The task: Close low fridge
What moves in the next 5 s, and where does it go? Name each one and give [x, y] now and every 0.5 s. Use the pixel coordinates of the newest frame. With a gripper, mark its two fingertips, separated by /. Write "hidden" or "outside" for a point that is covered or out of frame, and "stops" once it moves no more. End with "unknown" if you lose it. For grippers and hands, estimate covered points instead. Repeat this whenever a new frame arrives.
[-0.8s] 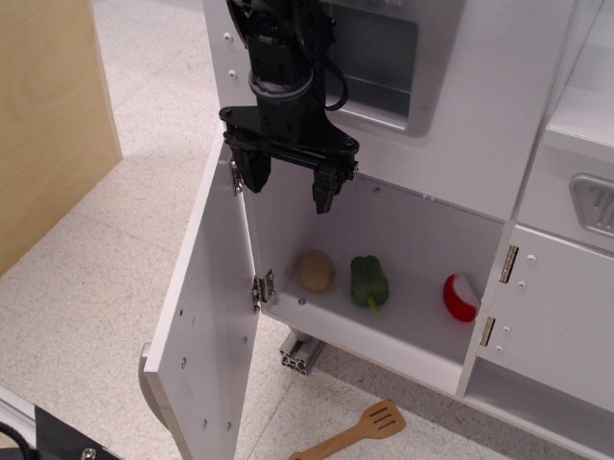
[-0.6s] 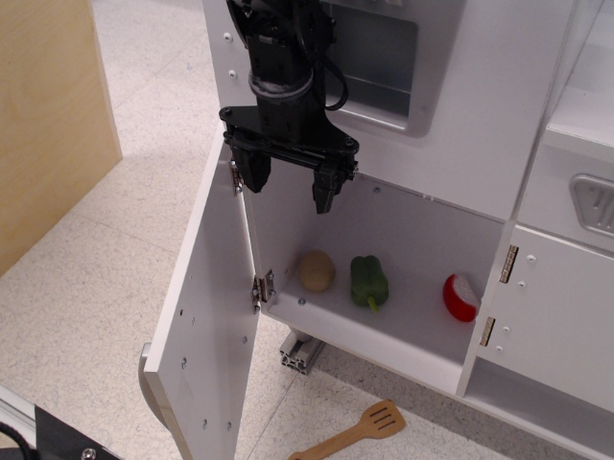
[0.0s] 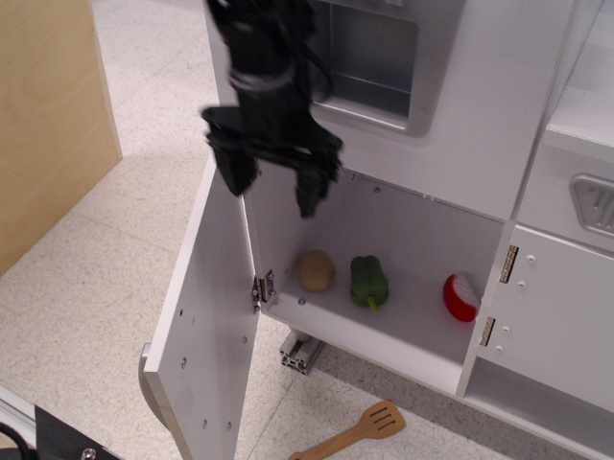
white lower fridge door: [207, 330] [207, 330] [207, 330] [268, 324] [312, 313] [312, 313] [312, 313] [328, 302] [349, 285] [354, 279] [353, 280]
black robot gripper: [237, 195]/[307, 217] [177, 222]/[250, 238] [168, 262]/[244, 268] [238, 270]/[312, 273] [281, 249]/[359, 256] [262, 270]/[335, 282] [243, 291]/[311, 308] [262, 294]/[329, 310] [302, 285]/[367, 294] [308, 279]/[374, 289] [297, 279]/[365, 292]

